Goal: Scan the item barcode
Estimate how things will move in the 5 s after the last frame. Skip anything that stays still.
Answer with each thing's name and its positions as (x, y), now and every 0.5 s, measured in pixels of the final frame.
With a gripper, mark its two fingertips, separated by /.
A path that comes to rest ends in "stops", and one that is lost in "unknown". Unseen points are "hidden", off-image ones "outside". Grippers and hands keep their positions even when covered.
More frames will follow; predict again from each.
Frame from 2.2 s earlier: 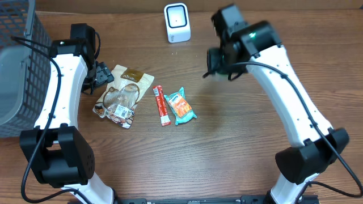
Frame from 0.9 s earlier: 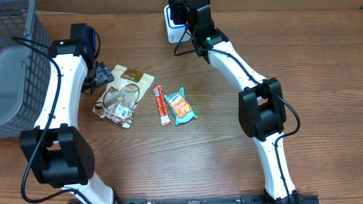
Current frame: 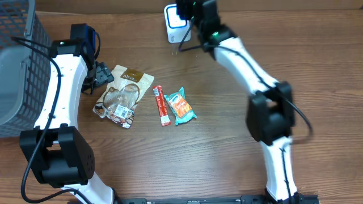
green-lidded jar: hidden (266, 86) (270, 96) (272, 103) stops
robot's right gripper: outside (248, 56)/(266, 57) (260, 100)/(286, 106) (239, 77)/(251, 79) (196, 98)/(204, 97) (191, 105)/(198, 103) (187, 110)/(194, 107) (183, 107)/(193, 104) (182, 109)/(191, 105) (186, 109)/(187, 109) (185, 108)/(185, 108)

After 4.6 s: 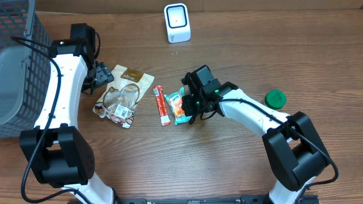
small orange packet: (179, 105) (182, 100) (185, 96) (192, 90) (198, 86) (199, 86) (198, 87) (202, 85) (217, 73) hidden hidden
robot's right gripper: (186, 110)/(187, 109) (188, 104)/(188, 104) (188, 102)/(188, 102) (197, 99)/(197, 99) (205, 93)/(205, 93) (205, 92)/(205, 92) (205, 92)/(205, 92) (208, 94)/(208, 94) (232, 60)/(232, 60) outside (191, 8)/(191, 8)

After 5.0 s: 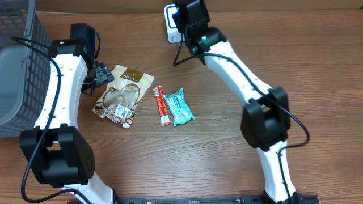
small orange packet: hidden (181, 5) hidden hidden (223, 26) (241, 80) (244, 90) stops
robot's right gripper: (191, 8)/(191, 8) (189, 17)/(189, 17) (189, 17)/(189, 17) (197, 23)/(197, 23) (237, 66)/(237, 66) (240, 88)/(255, 86) (219, 94)/(245, 93) (214, 85)/(238, 84) (212, 80)/(236, 78) stops

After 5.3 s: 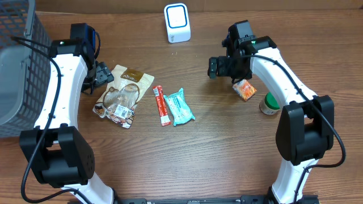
robot's right gripper: (211, 76)/(235, 75) (209, 77)/(213, 78) (206, 89)/(206, 89) (197, 93)/(198, 93) (189, 98)/(202, 94) (189, 96)/(201, 93) (189, 97)/(199, 95) (188, 102)/(197, 100) stops

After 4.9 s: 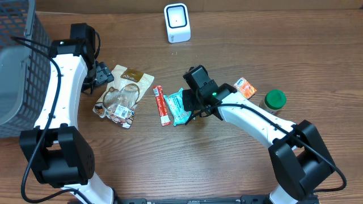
teal packet: (179, 108) (179, 108) (179, 108) (179, 108) (190, 104) (202, 101) (213, 97) (213, 96) stops
robot's right gripper: (187, 102)/(197, 100) (186, 101)/(196, 99) (186, 107)/(196, 104) (186, 111)/(192, 110) (204, 101)/(204, 101) (209, 97)/(215, 95) (214, 100)/(229, 97) (217, 107)/(229, 108) (215, 104)/(226, 105) (217, 106)/(224, 106) (222, 105)/(222, 105)

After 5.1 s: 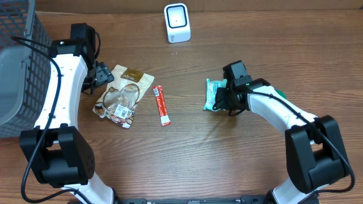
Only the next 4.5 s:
teal packet: (215, 95) hidden (209, 98) (209, 98) (200, 98) (189, 99) (174, 98) stops
robot's right gripper: (224, 103)/(224, 103) (219, 95)/(219, 95) (201, 101)/(208, 97) (198, 94)/(212, 92) (203, 100)/(206, 99) (187, 95)/(187, 95) (188, 91)/(188, 91) (170, 96)/(186, 96) (172, 83)/(189, 81) (163, 98)/(180, 91)

